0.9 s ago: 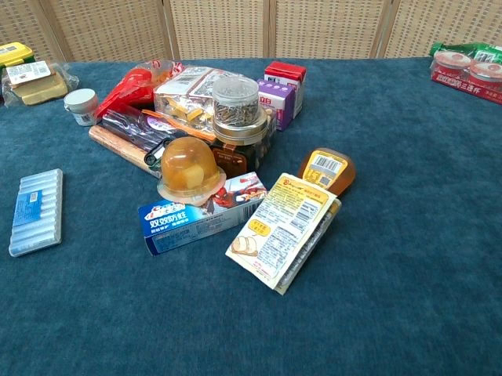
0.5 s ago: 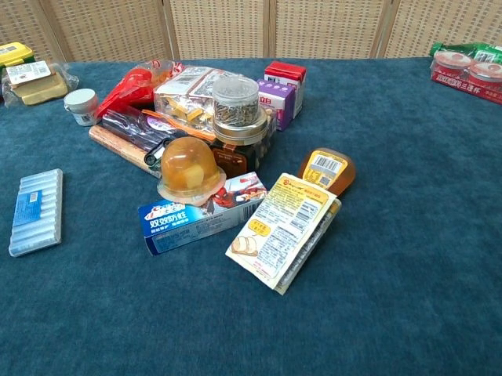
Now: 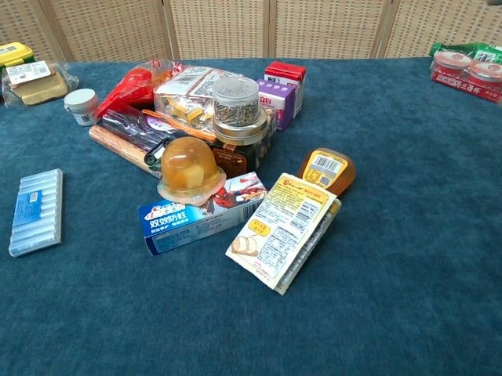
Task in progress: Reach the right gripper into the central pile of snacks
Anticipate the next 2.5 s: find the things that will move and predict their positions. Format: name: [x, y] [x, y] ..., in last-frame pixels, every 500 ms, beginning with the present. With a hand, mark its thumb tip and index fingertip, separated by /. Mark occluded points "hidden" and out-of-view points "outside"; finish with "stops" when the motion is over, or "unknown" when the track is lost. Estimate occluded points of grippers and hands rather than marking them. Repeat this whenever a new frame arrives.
five-fingered robot hand: [499, 103]/[488, 2] [346, 117]/[331, 15] [289, 111]/[278, 25] [253, 119]/[246, 41] [242, 118]/[237, 69] [241, 110]/[239, 74]

